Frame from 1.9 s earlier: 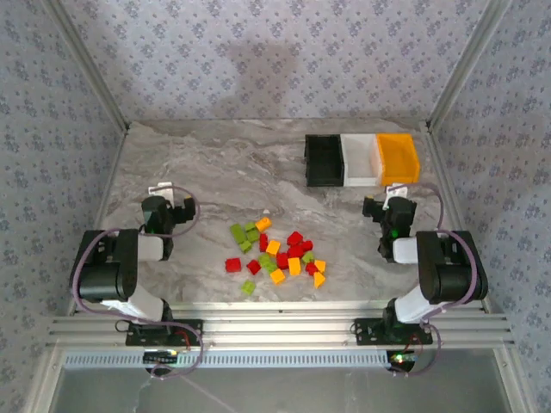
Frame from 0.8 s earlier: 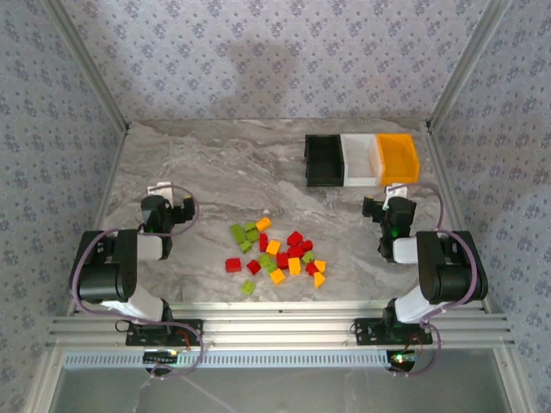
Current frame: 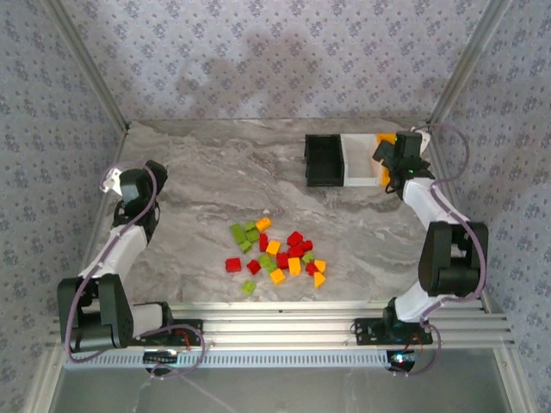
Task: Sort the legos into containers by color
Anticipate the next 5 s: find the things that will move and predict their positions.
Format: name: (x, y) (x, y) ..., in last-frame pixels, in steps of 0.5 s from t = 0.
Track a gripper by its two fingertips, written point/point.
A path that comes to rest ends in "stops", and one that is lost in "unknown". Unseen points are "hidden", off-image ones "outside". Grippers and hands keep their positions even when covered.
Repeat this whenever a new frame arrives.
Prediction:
black bin: (324, 160) (324, 160) (312, 158) (264, 176) (238, 189) (233, 189) stops
white bin: (361, 160) (361, 160) (349, 161) (302, 174) (276, 185) (271, 187) stops
orange bin: (398, 159) (398, 159) (387, 164) (340, 173) (315, 181) (310, 184) stops
robot's left gripper: (137, 192)/(152, 167) (164, 196)/(179, 172) (182, 203)/(199, 182) (187, 207)/(206, 189) (184, 214)/(203, 196) (184, 217)/(204, 199) (189, 218)/(209, 201) (198, 232)/(220, 218) stops
robot's right gripper: (386, 149)/(413, 163) (370, 155)/(391, 164) (370, 166)/(376, 168) (327, 178)/(333, 179) (293, 191)/(299, 191) (288, 194)/(294, 194) (280, 186)/(301, 186) (288, 228)/(310, 224) (285, 237)/(306, 232) (284, 237)/(304, 233) (298, 239)/(317, 236)

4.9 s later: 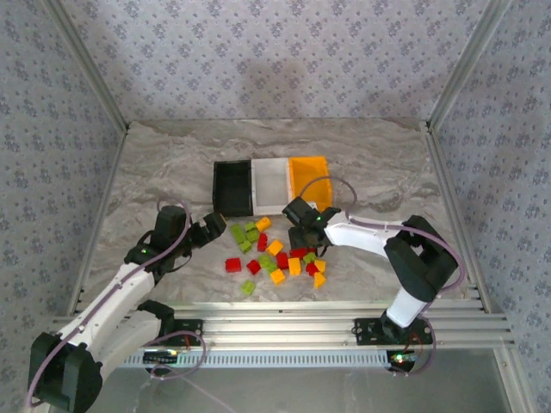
red lego brick: (232, 265) (232, 265) (232, 265) (232, 265) (232, 265) hidden hidden hidden hidden hidden (307, 199)
robot's left gripper: (198, 236)/(221, 222) (199, 239)/(222, 224) (197, 238)/(220, 223) (196, 240)/(220, 227) (207, 243)/(232, 235) (221, 264)/(243, 264) (223, 266)/(236, 266) (232, 246)/(245, 247) (291, 183)/(303, 184) (307, 175)/(322, 176) (302, 178)/(329, 181)
robot's right gripper: (298, 240)/(318, 236) (300, 236)/(309, 235) (300, 199)/(309, 199) (304, 181)/(315, 182) (299, 178)/(319, 180) (307, 202)/(328, 204) (309, 202)/(330, 204) (318, 207)/(339, 210) (334, 221)/(355, 226) (338, 224)/(359, 230) (331, 227)/(352, 232)

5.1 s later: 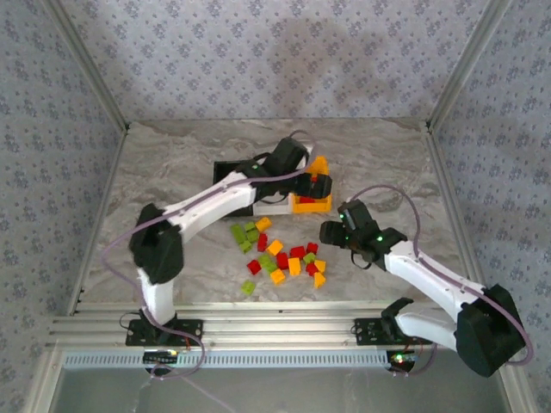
orange lego brick: (275, 247) hidden hidden hidden hidden hidden hidden hidden (275, 188) stops
robot's left gripper: (297, 182)/(326, 186) (227, 225)/(257, 227) (200, 235)/(230, 231) (200, 237)/(230, 233) (199, 239)/(229, 235) (199, 240)/(229, 236) (207, 246)/(235, 244) (236, 277)/(258, 288) (242, 281)/(253, 288) (239, 255)/(247, 258) (224, 188)/(233, 186)
robot's right gripper: (326, 231)/(347, 234) (275, 245)/(295, 237) (267, 247)/(284, 239) (268, 249)/(280, 242) (267, 218)/(278, 214) (268, 186)/(280, 185) (264, 181)/(284, 181) (277, 193)/(298, 194) (287, 193)/(308, 194) (298, 196)/(319, 198) (304, 205)/(325, 208)

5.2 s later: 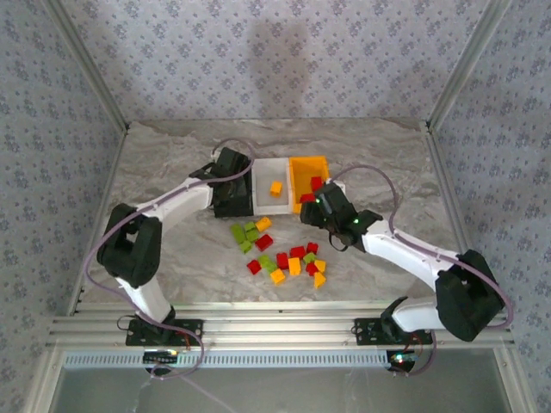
red lego brick: (263, 242) (263, 242) (263, 242) hidden hidden hidden hidden (302, 185) (303, 176) stops
robot's left gripper: (226, 186)/(237, 184) (226, 181)/(255, 176) (207, 228)/(236, 223) (196, 239)/(225, 233) (196, 240)/(225, 234) (196, 240)/(225, 234) (198, 242)/(227, 235) (205, 245)/(234, 241) (239, 265)/(260, 273) (246, 264)/(261, 271) (252, 263)/(258, 266)
robot's right gripper: (307, 210)/(329, 213) (301, 219)/(322, 221) (262, 230)/(283, 225) (256, 244)/(277, 236) (257, 244)/(275, 236) (266, 235)/(280, 230) (294, 186)/(308, 187) (298, 176)/(319, 180) (304, 190)/(324, 193) (308, 192)/(329, 196) (310, 193)/(332, 198)

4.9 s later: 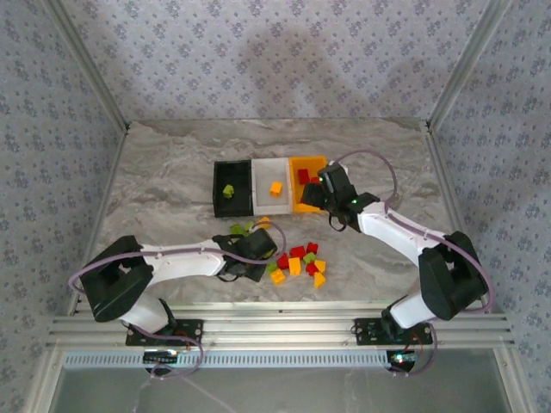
orange lego brick: (319, 280) (319, 280) (319, 280) (319, 280) (319, 280) hidden hidden hidden (269, 195) (273, 196) (274, 196)
robot's left gripper: (251, 264)/(258, 267) (265, 237)/(271, 239) (305, 181)/(311, 183) (301, 178)/(320, 183) (264, 216)/(293, 223) (242, 230)/(271, 235) (236, 232)/(266, 236) (218, 239)/(248, 241) (215, 243)/(245, 244) (228, 247)/(257, 253) (267, 268)/(286, 282)
robot's right gripper: (309, 192)/(330, 196) (325, 199)/(346, 206) (336, 216)/(357, 223) (334, 220)/(355, 227) (310, 255)/(332, 254) (308, 281)/(327, 277) (313, 283)/(322, 280) (276, 214)/(285, 213) (263, 184)/(279, 183) (271, 184)/(292, 183) (299, 209)/(322, 209)

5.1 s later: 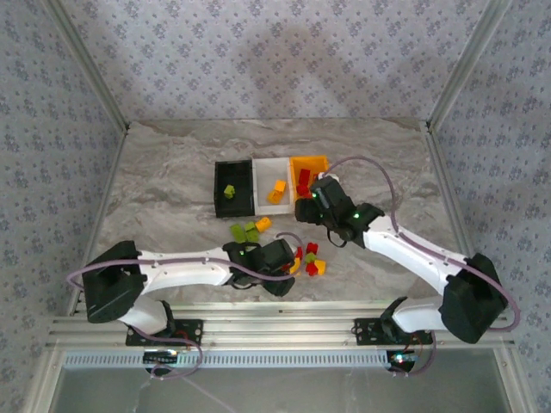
orange lego brick: (319, 267) (319, 267) (319, 267) (319, 267) (319, 267) (323, 268) (327, 269) (331, 270) hidden hidden hidden
robot's left gripper: (268, 268)/(286, 282) (273, 270)/(284, 279) (271, 266)/(279, 273) (266, 190)/(275, 192) (268, 174)/(280, 177) (257, 180)/(287, 184) (238, 221)/(268, 226) (231, 225)/(262, 228) (228, 226)/(259, 229) (219, 234)/(250, 237) (214, 241)/(245, 242)
robot's right gripper: (302, 207)/(324, 207) (310, 204)/(332, 206) (312, 204)/(335, 207) (319, 213)/(342, 216) (321, 224)/(343, 227) (314, 244)/(336, 247) (317, 260)/(336, 262) (328, 257)/(349, 261) (331, 264)/(340, 265) (299, 219)/(308, 219) (270, 185)/(279, 185)

